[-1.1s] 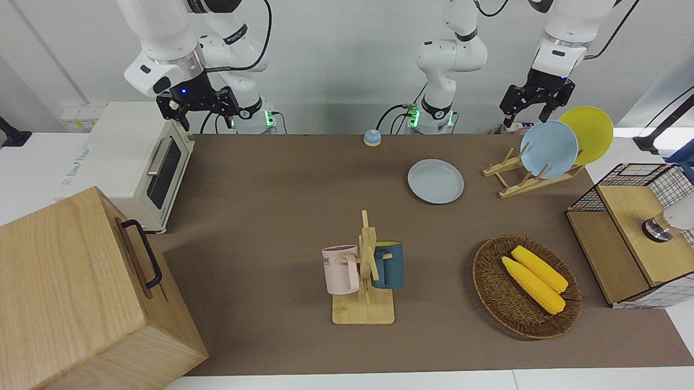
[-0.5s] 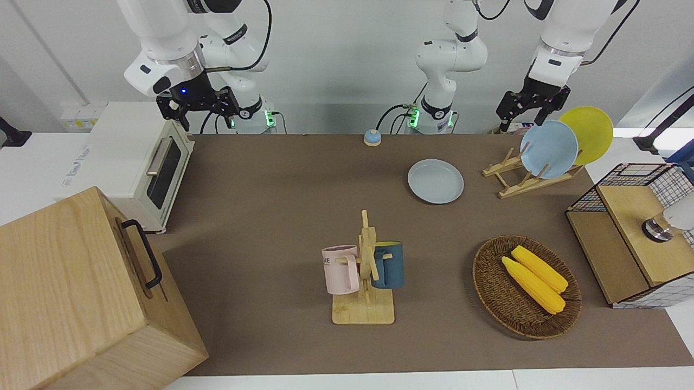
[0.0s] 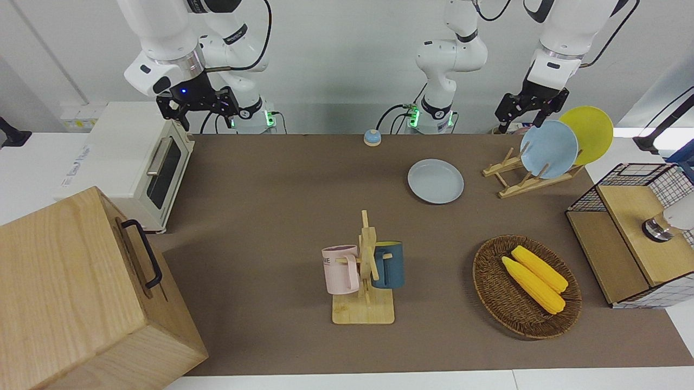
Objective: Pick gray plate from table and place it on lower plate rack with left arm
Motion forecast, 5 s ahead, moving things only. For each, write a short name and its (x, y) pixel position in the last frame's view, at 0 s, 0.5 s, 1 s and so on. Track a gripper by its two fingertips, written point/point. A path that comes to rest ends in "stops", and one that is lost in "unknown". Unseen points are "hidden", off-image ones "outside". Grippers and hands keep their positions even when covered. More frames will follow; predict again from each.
gray plate: (436, 181) (436, 181) (436, 181) (436, 181) (436, 181) (436, 181) (435, 181) (434, 184) (439, 186) (449, 182) (483, 169)
robot's left gripper: (503, 132)/(535, 126) (490, 151)/(520, 146) (473, 168)/(500, 162) (458, 169)/(483, 164) (450, 174)/(474, 170) (449, 178)/(465, 174) (452, 180)/(460, 178) (455, 179)/(457, 179) (463, 177)/(464, 177) (486, 166)/(486, 166) (526, 146)/(527, 146)

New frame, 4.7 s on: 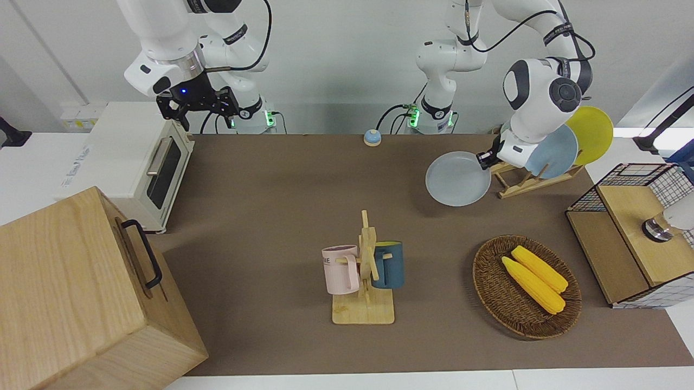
gray plate: (458, 179) (504, 161) (531, 148) (529, 153) (525, 159) (517, 164) stops
robot's left gripper: (503, 157)/(504, 157) (542, 138)/(543, 138) (554, 125)/(554, 124) (551, 130)/(552, 130) (542, 133)/(543, 132) (533, 139)/(534, 138) (537, 137)/(538, 137) (529, 144)/(530, 143) (516, 155)/(531, 141) (498, 161)/(522, 139) (486, 150)/(512, 131)

